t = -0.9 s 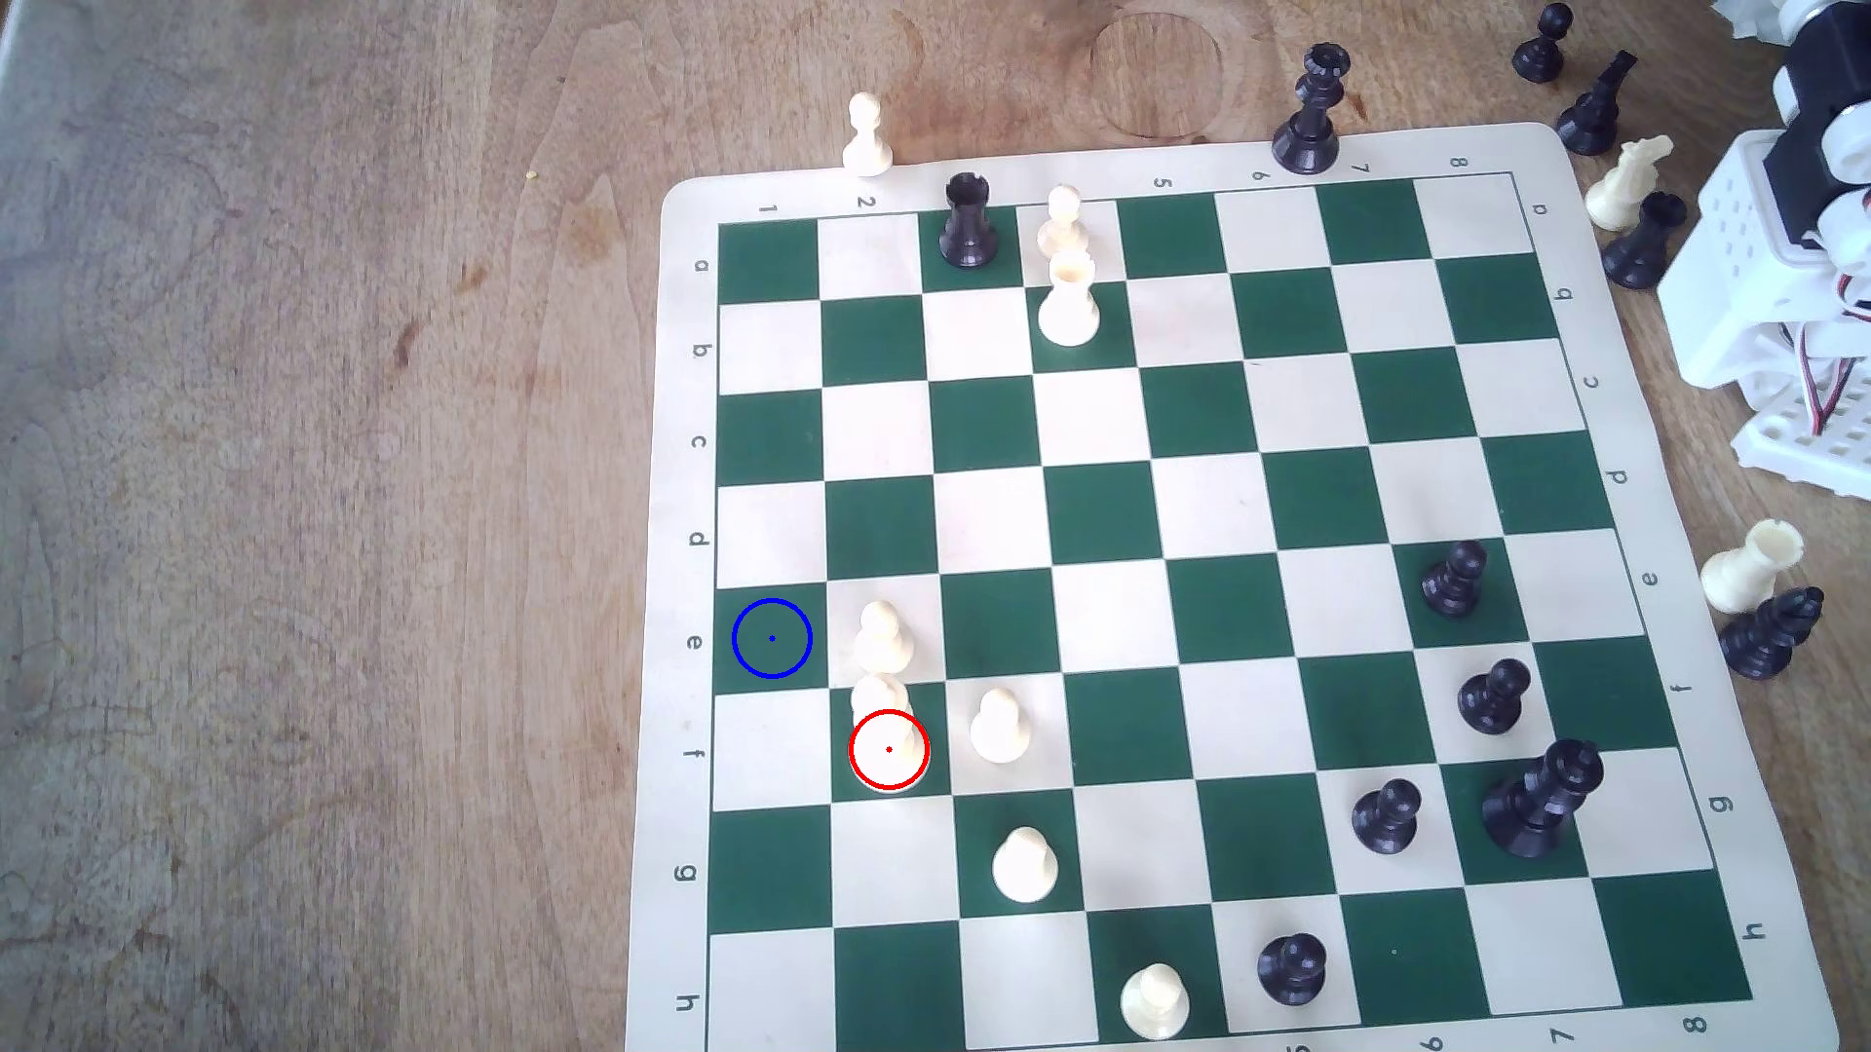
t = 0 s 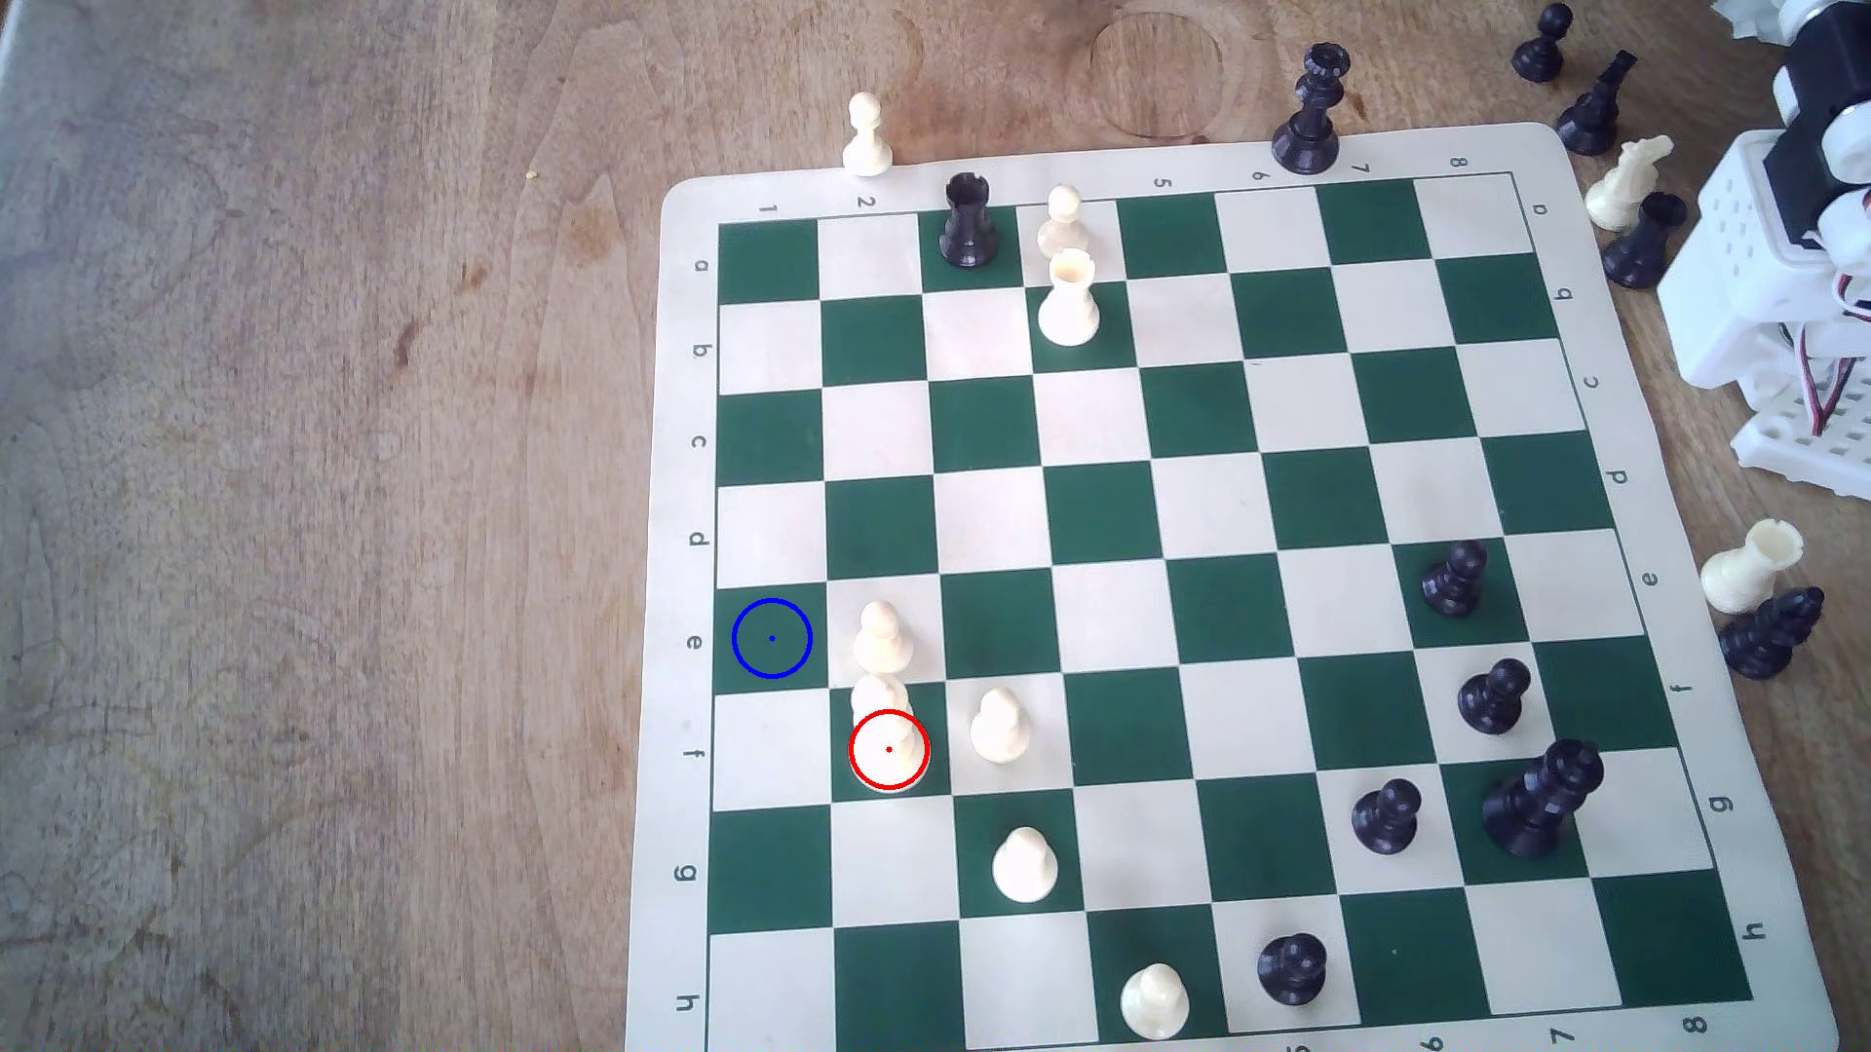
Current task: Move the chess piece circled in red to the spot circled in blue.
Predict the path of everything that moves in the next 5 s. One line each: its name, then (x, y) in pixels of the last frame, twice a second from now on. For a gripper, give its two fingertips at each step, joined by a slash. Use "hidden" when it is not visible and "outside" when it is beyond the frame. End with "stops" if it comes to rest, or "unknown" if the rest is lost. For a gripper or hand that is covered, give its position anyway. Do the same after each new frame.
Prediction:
gripper: outside outside (1435, 195)/(1434, 194) (1212, 492)/(1211, 491) (1110, 578)/(1085, 542) (1015, 725)/(977, 658) (929, 705)/(898, 633) (892, 693)/(867, 623) (869, 715)/(846, 646) (860, 721)/(841, 664) (875, 720)/(861, 676)

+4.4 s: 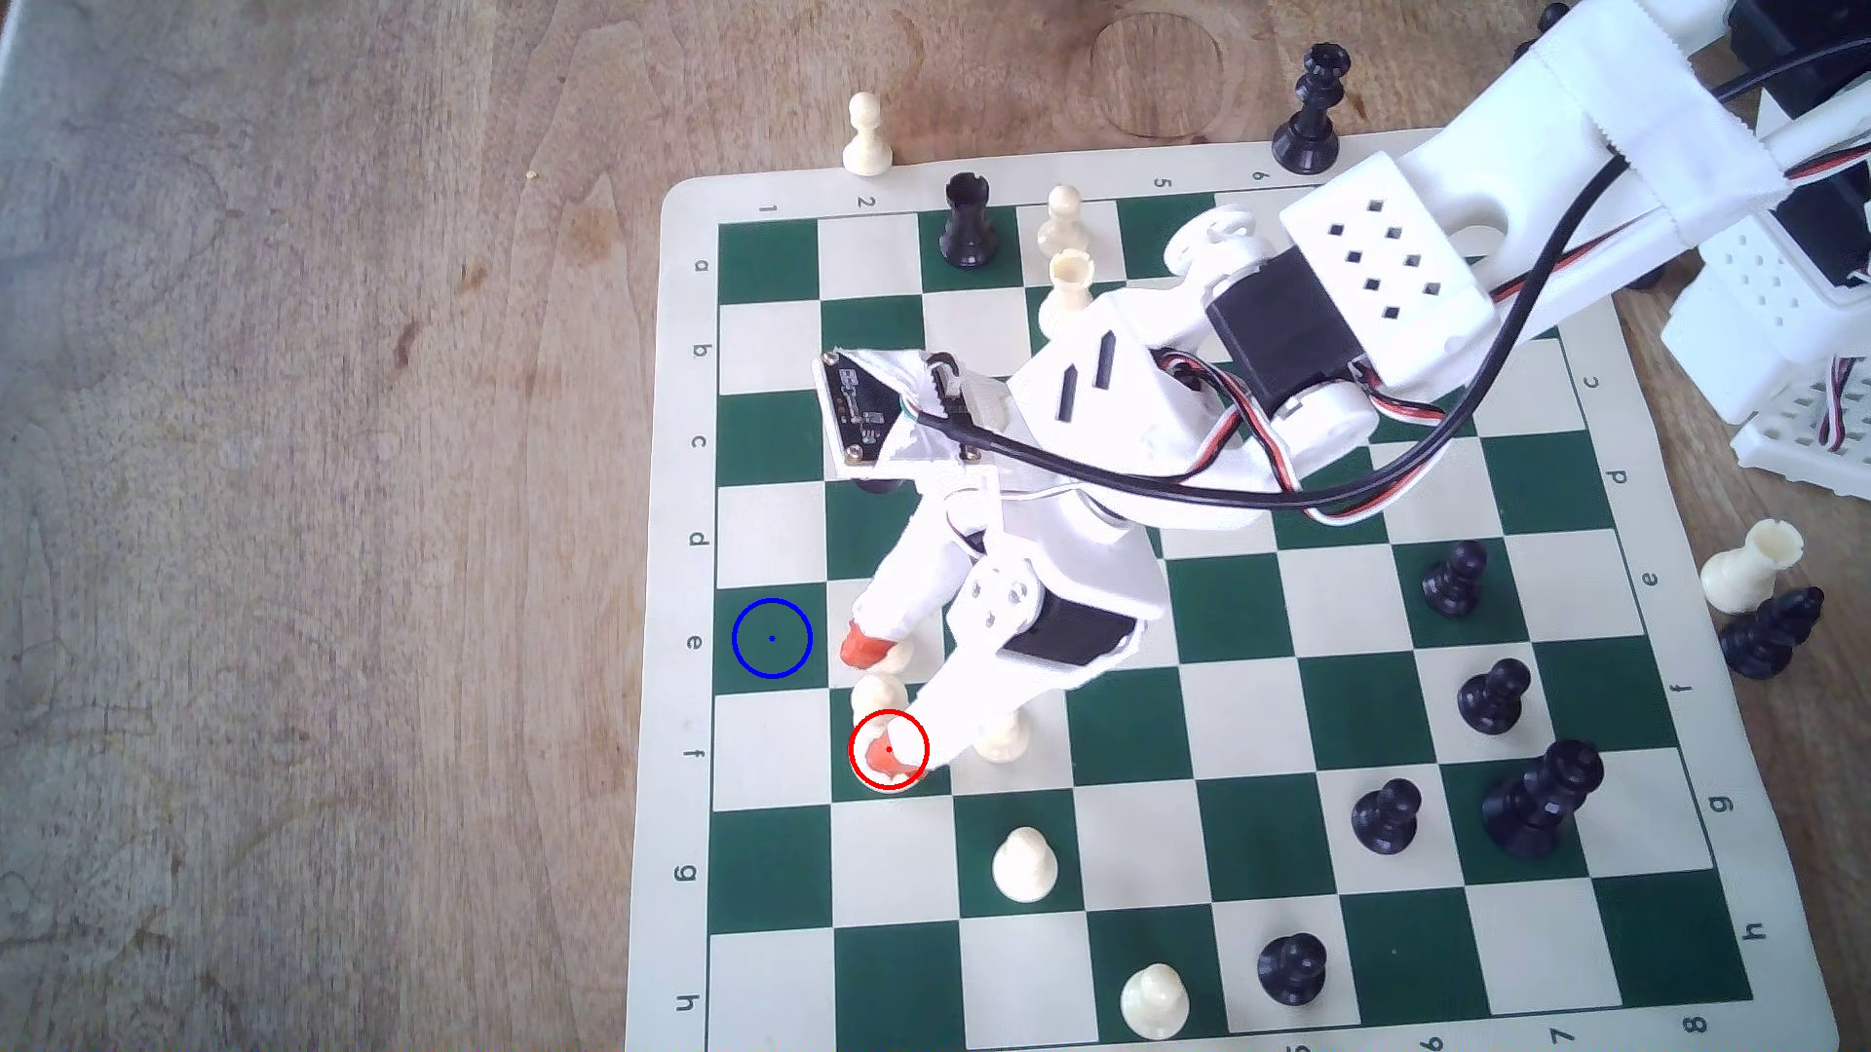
white chess king: (883, 733) (883, 726) (883, 719) (873, 700) (824, 636) (776, 571) (782, 598) (770, 608) (761, 627) stops
gripper: (864, 719)/(845, 660) (868, 720)/(852, 671) (878, 718)/(870, 693) (865, 710)/(859, 690) (733, 561)/(730, 540) (747, 542)/(744, 522) (779, 608)/(776, 589) (760, 612)/(758, 592) (751, 612)/(746, 576) (751, 611)/(742, 539) (922, 553)/(895, 471)

